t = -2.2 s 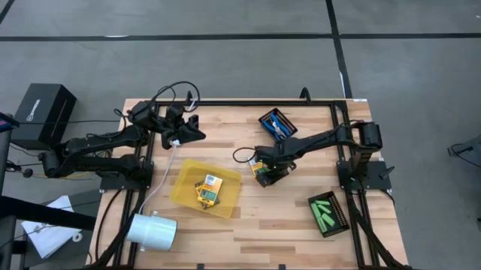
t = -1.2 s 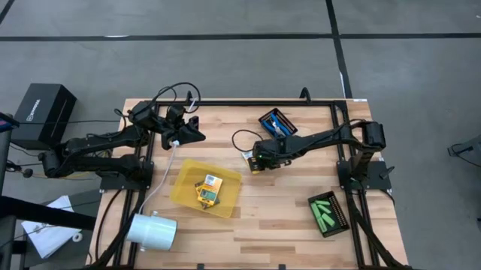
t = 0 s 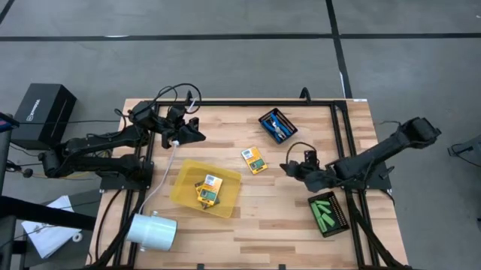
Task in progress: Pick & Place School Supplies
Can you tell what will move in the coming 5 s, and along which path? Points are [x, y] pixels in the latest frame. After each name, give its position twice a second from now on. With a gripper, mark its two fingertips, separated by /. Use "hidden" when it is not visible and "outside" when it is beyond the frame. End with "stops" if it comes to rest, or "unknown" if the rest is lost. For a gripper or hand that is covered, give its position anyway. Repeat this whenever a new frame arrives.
yellow crayon box: [254, 160] [254, 160] [254, 160] [254, 160] [254, 160] [250, 160] [246, 158] stops
robot's left gripper: [205, 138]/[204, 138] [206, 137]/[205, 137] [206, 137]/[205, 137] [206, 137]/[205, 137] [206, 137]/[205, 138] [206, 137]/[205, 138] [205, 140]/[204, 140] [211, 137]/[210, 137] [223, 155]/[223, 155] [234, 151]/[233, 151] [234, 160]/[234, 160]
robot's right gripper: [280, 165]/[283, 166] [275, 169]/[277, 171] [267, 167]/[270, 169] [266, 165]/[270, 167] [272, 163]/[275, 164] [261, 165]/[264, 166] [250, 165]/[253, 166] [258, 162]/[262, 162] [260, 153]/[264, 154] [258, 163]/[262, 163] [255, 167]/[261, 168]

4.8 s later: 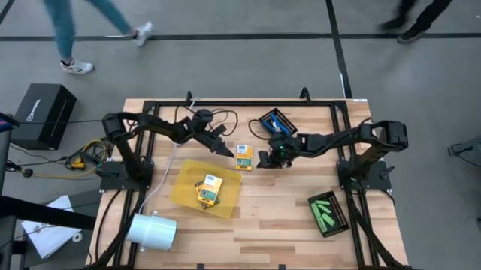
robot's right gripper: [257, 167]/[263, 168] [251, 171]/[257, 172] [239, 174]/[244, 175] [248, 171]/[253, 173] [247, 161]/[252, 163] [247, 167]/[252, 169] [246, 162]/[250, 165] [246, 169]/[251, 171] [245, 164]/[250, 167] [243, 166]/[247, 169] [236, 167]/[240, 169]

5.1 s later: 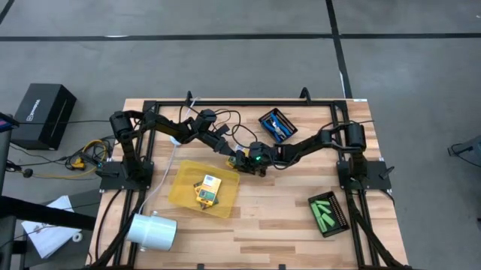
yellow crayon box: [239, 157] [239, 149] [239, 149] [239, 149] [239, 149] [240, 149] [243, 149] [243, 149] [244, 147] stops
robot's left gripper: [237, 157]/[238, 157] [230, 159]/[231, 160] [233, 152]/[233, 152] [226, 157]/[229, 158] [225, 160]/[229, 160] [230, 161]/[233, 162] [235, 161]/[235, 161] [231, 157]/[234, 157] [234, 165]/[239, 165] [240, 158]/[244, 158] [239, 162]/[243, 161]
robot's right gripper: [236, 168]/[240, 170] [236, 152]/[241, 154] [254, 133]/[257, 134] [271, 125]/[274, 125] [271, 124]/[274, 124] [270, 122]/[272, 122] [270, 122]/[272, 122] [270, 120]/[273, 119] stops

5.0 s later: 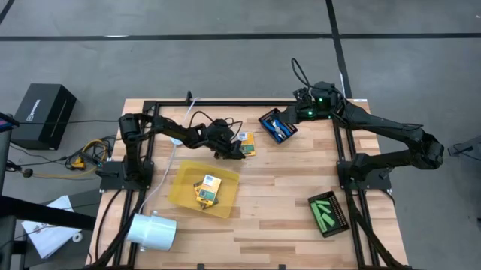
robot's left gripper: [239, 162]/[243, 161] [234, 160]/[238, 159] [233, 158]/[238, 157] [240, 156]/[244, 155] [244, 154]/[248, 153] [251, 151]/[251, 151] [244, 136]/[245, 136] [241, 130]/[244, 130] stops
robot's right gripper: [270, 116]/[272, 116] [270, 117]/[272, 116] [271, 116]/[273, 115] [270, 113]/[272, 113] [270, 114]/[272, 114] [271, 114]/[272, 114] [271, 143]/[275, 142] [256, 153]/[261, 156] [244, 153]/[249, 158] [261, 148]/[266, 152] [261, 136]/[266, 140]

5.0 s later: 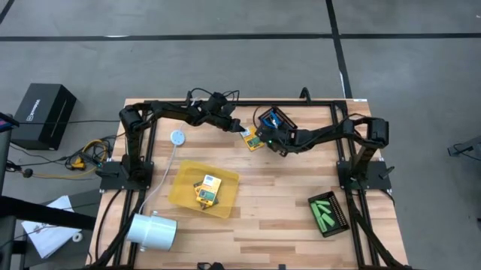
yellow crayon box: [252, 138] [252, 138] [251, 136] [251, 133] [248, 131] [246, 130] [245, 130] [240, 133] [221, 143] [200, 175] [190, 187]
robot's left gripper: [244, 131]/[245, 131] [244, 131]/[246, 131] [245, 134]/[247, 134] [247, 137]/[248, 138] [247, 137]/[248, 138] [247, 135]/[248, 135] [247, 113]/[248, 113] [240, 102]/[241, 101] [243, 105]/[244, 105] stops
robot's right gripper: [261, 136]/[266, 140] [261, 147]/[266, 151] [254, 141]/[259, 145] [256, 138]/[259, 141] [256, 134]/[257, 134] [255, 134]/[255, 134] [245, 135]/[245, 135] [241, 128]/[241, 128] [226, 135]/[226, 135] [199, 174]/[199, 174] [190, 187]/[190, 187]

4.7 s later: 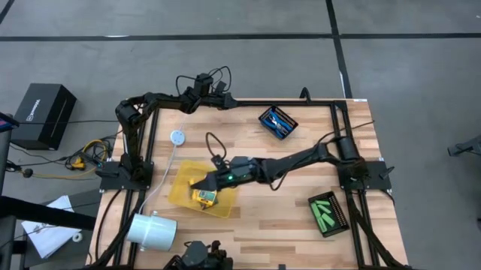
yellow crayon box: [192, 187] [189, 187] [189, 183] [197, 187] [203, 190] stops
robot's left gripper: [243, 105]/[244, 105] [243, 105]/[244, 105] [243, 106]/[244, 105] [243, 106]/[244, 105] [243, 106]/[244, 105] [243, 106]/[244, 106] [246, 99]/[246, 100] [197, 71]/[196, 73] [152, 75]/[152, 77] [155, 95]/[154, 97] [162, 118]/[162, 119]
robot's right gripper: [192, 185]/[192, 185] [188, 184]/[189, 184] [187, 180]/[189, 180] [195, 191]/[200, 191] [206, 191]/[212, 191] [208, 188]/[214, 188] [202, 156]/[203, 154] [253, 115]/[249, 107] [302, 110]/[298, 100] [320, 124]/[316, 114] [351, 132]/[348, 122]

